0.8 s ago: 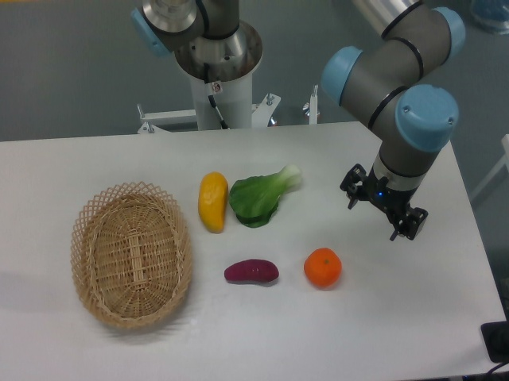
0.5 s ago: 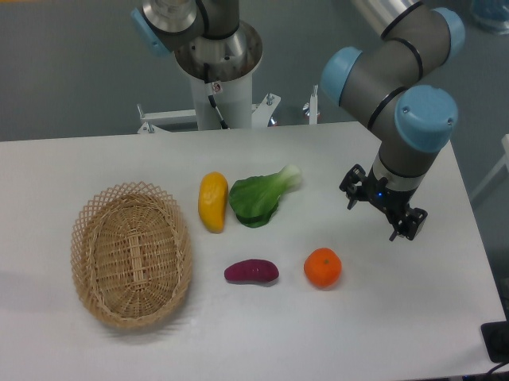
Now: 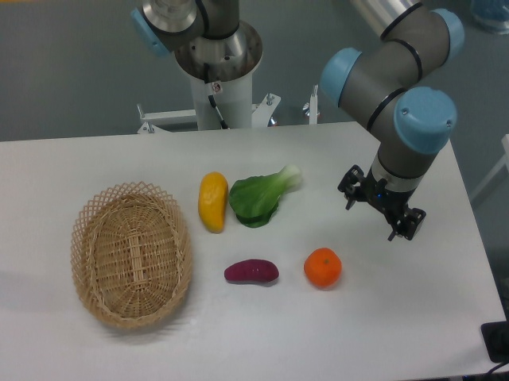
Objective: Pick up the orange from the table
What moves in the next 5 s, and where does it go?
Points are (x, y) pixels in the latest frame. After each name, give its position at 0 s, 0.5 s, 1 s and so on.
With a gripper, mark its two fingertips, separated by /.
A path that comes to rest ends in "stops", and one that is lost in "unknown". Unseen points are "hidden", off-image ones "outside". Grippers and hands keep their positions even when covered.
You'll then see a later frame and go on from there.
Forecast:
orange: (323, 268) (323, 268) (323, 268) (323, 268) (323, 268) (323, 268) (319, 268) (323, 266) (329, 265) (350, 266) (366, 268)
gripper: (390, 236)/(352, 207) (384, 233)/(344, 207) (360, 249)/(318, 228) (350, 251)/(311, 229) (344, 262)/(305, 240) (343, 270)/(305, 250) (337, 275)/(299, 255) (331, 275)/(308, 263) (342, 270)/(316, 258) (366, 272)/(338, 260) (382, 274)/(353, 261)

